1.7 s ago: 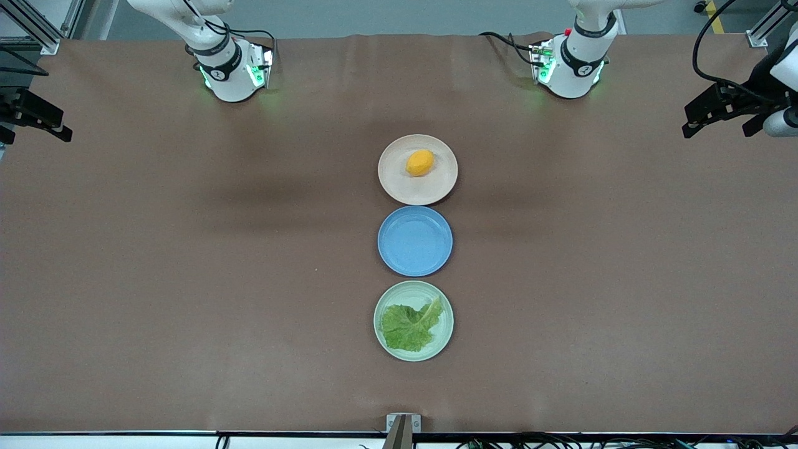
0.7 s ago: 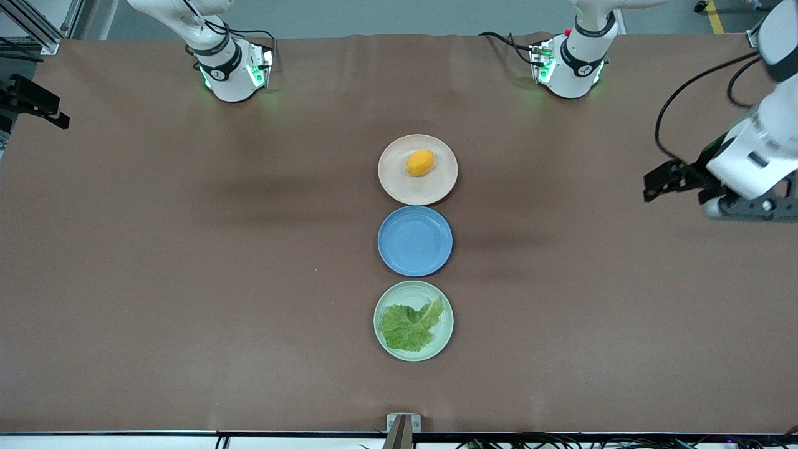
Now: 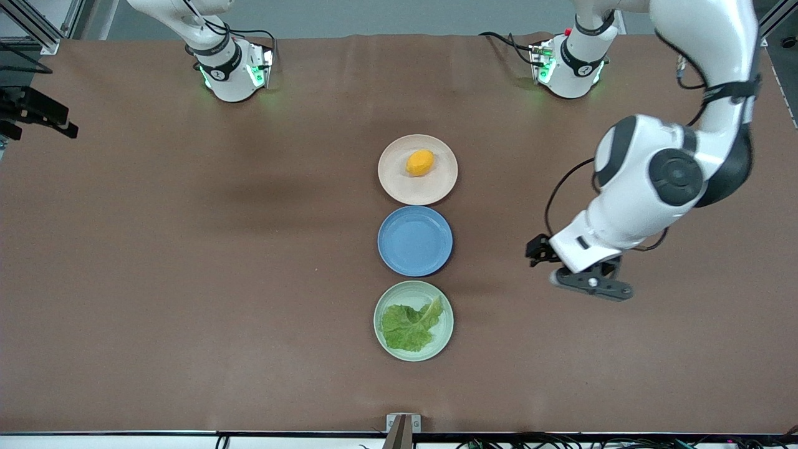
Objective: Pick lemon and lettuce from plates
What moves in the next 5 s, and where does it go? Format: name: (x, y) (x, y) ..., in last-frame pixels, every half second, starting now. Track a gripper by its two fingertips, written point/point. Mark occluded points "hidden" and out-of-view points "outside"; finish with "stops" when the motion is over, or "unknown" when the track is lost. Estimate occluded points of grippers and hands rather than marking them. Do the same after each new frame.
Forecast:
yellow lemon: (420, 162) (420, 162) (420, 162) (420, 162) (420, 162) (420, 162) (419, 164) (417, 168) (409, 178) (328, 213) (251, 242)
green lettuce leaf: (410, 326) (410, 326) (410, 326) (410, 326) (410, 326) (410, 326) (416, 330) (427, 339) (454, 345) (533, 315) (587, 291)
robot's left gripper: (532, 264)/(574, 274) (460, 299)/(494, 313) (427, 307)/(452, 319) (416, 306)/(435, 316) (417, 308)/(429, 314) (419, 309)/(428, 314) (423, 314)/(424, 314) (421, 320)/(422, 321) (469, 324)/(471, 325) (563, 295)/(564, 296) (608, 272)/(610, 273)
robot's right gripper: (23, 137)/(75, 135) (69, 184)/(115, 184) (200, 181)/(238, 195) (358, 162)/(387, 179) (398, 167)/(421, 186) (405, 161)/(426, 181) (410, 152)/(430, 173) (412, 154)/(426, 172) (403, 171)/(417, 188) (325, 215)/(348, 228) (231, 247)/(258, 248)

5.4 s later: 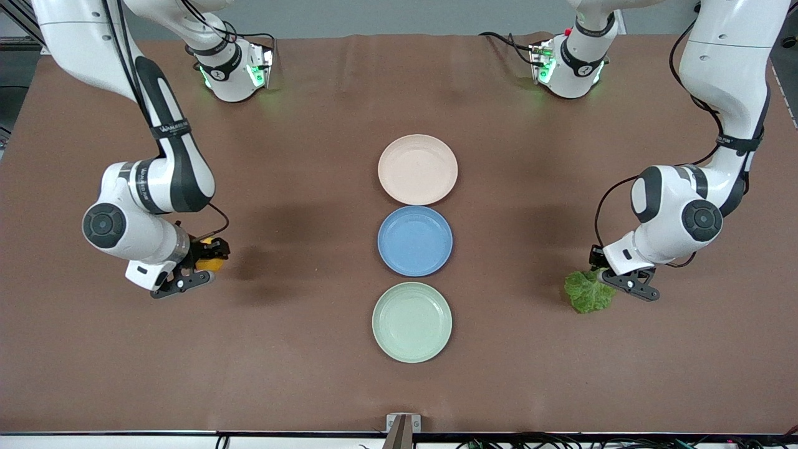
yellow lemon: (209, 254) (216, 273) stops
robot's left gripper: (594, 269)/(607, 274) (598, 267)/(634, 275) (633, 233)/(676, 238) (685, 218)/(740, 222) (685, 196)/(742, 201) (690, 179)/(744, 181) (692, 166)/(745, 166) (688, 155)/(741, 154) (686, 158)/(739, 157) (687, 161)/(740, 161) (691, 161)/(745, 161)
robot's right gripper: (198, 265)/(224, 256) (202, 284)/(225, 272) (203, 288)/(226, 274) (205, 293)/(227, 279) (207, 284)/(229, 271) (194, 286)/(224, 268) (156, 283)/(191, 265) (105, 247)/(148, 241) (47, 235)/(93, 234) (57, 219)/(103, 221) (54, 207)/(100, 209)

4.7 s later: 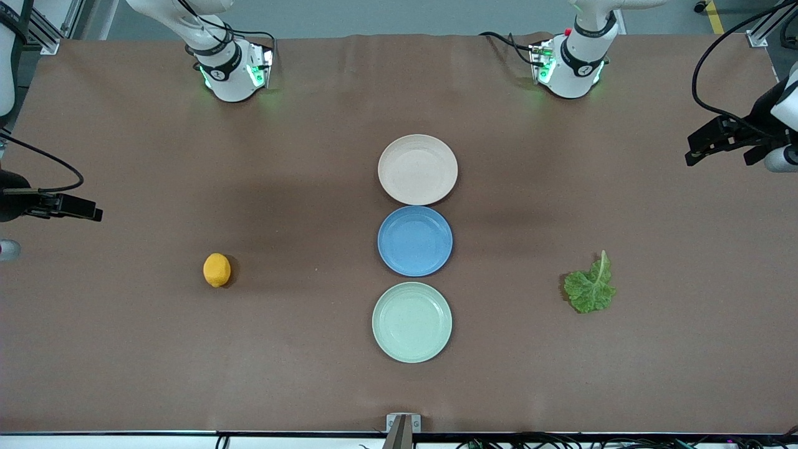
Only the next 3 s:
robot's left gripper: (689, 162)/(743, 161) (691, 161)/(745, 160) (691, 159)/(745, 159) (685, 155)/(739, 156) (685, 150)/(740, 151) (683, 150)/(737, 151) (672, 150)/(726, 150)
robot's right gripper: (53, 214)/(99, 216) (54, 200)/(99, 201) (41, 178)/(88, 177) (29, 164)/(79, 162) (26, 153)/(76, 151) (23, 145)/(75, 142) (25, 144)/(76, 142)

